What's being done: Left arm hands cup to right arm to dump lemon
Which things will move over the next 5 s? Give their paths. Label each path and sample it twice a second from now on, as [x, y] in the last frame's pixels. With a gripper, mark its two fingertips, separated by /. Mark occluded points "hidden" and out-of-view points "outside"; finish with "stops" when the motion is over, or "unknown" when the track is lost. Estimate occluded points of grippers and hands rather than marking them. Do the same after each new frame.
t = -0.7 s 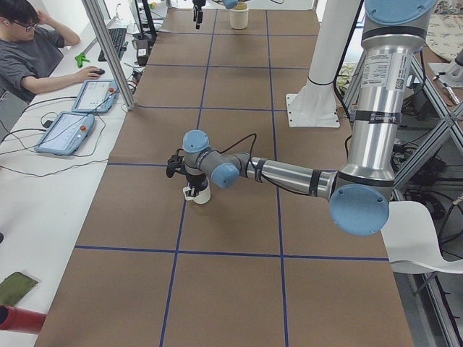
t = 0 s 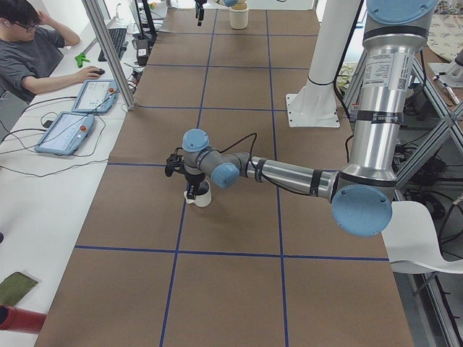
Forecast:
robot's left gripper: [193, 198]/[196, 188] [178, 213]/[187, 193] [174, 242]/[185, 219] [182, 253]/[192, 228] [183, 253]/[193, 228] [190, 258]/[199, 232] [191, 252]/[200, 227] stops
robot's right gripper: [200, 26]/[198, 19] [201, 19]/[200, 11] [204, 13]/[204, 6] [211, 12]/[211, 5] [225, 10]/[225, 3] [231, 7]/[232, 0] stops

